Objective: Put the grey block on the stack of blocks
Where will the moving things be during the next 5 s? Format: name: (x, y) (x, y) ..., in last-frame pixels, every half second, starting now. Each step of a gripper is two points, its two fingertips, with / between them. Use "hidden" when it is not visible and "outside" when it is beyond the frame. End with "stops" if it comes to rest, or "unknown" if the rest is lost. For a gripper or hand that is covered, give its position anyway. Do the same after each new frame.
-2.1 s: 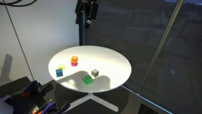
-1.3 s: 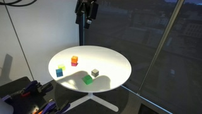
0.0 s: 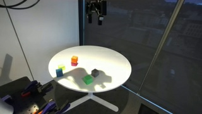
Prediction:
gripper: (99, 26)/(90, 24) (104, 28)/(95, 27) (104, 34)/(95, 33) (100, 39)/(92, 37) (98, 41)/(90, 38) (98, 41)/(90, 38) (98, 41)/(89, 38) (98, 43)/(90, 41) (99, 47)/(91, 44) (99, 52)/(92, 49) (99, 56)/(92, 53)

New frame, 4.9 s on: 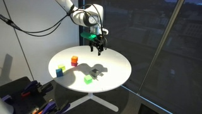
gripper: (99, 55)/(92, 52) (99, 59)/(93, 56) (98, 63)/(92, 59) (98, 65)/(92, 61) (99, 65)/(92, 61) (98, 65)/(92, 62) (99, 67)/(93, 63) (98, 70)/(92, 66) (98, 72)/(92, 68) (99, 73)/(93, 69) (99, 73)/(93, 70)

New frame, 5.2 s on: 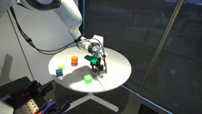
grey block: (95, 73) (95, 72) (95, 71) (94, 69) (94, 65) (93, 61) (92, 59) (89, 58) (86, 56) (82, 54) (79, 53)
gripper: (99, 74)/(93, 70) (98, 75)/(94, 72) (97, 74)/(93, 72) (96, 71)/(93, 69) (96, 67)/(92, 65) (95, 62)/(91, 61) (95, 60)/(91, 59) (91, 59)/(87, 58) (88, 57)/(84, 57) (85, 55)/(81, 54) (81, 54)/(77, 53)

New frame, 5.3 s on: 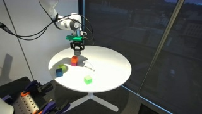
grey block: (78, 52) (76, 52) (76, 52) (76, 52) (75, 52) (74, 52) (74, 53) stops
gripper: (80, 53)/(76, 53) (79, 53)/(75, 52) (79, 53)/(75, 52) (78, 53)/(74, 53) (77, 53)/(73, 52) (76, 53)/(72, 52) (76, 54)/(72, 53) stops

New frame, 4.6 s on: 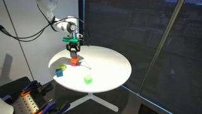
gripper: (76, 55)/(72, 54) (76, 55)/(72, 54) (76, 55)/(72, 54) (77, 54)/(70, 53) (78, 54)/(69, 53) (77, 52)/(69, 51) (76, 50)/(69, 49) (72, 47)/(66, 45) (70, 46)/(63, 45) (70, 46)/(64, 44) (72, 45)/(66, 43)

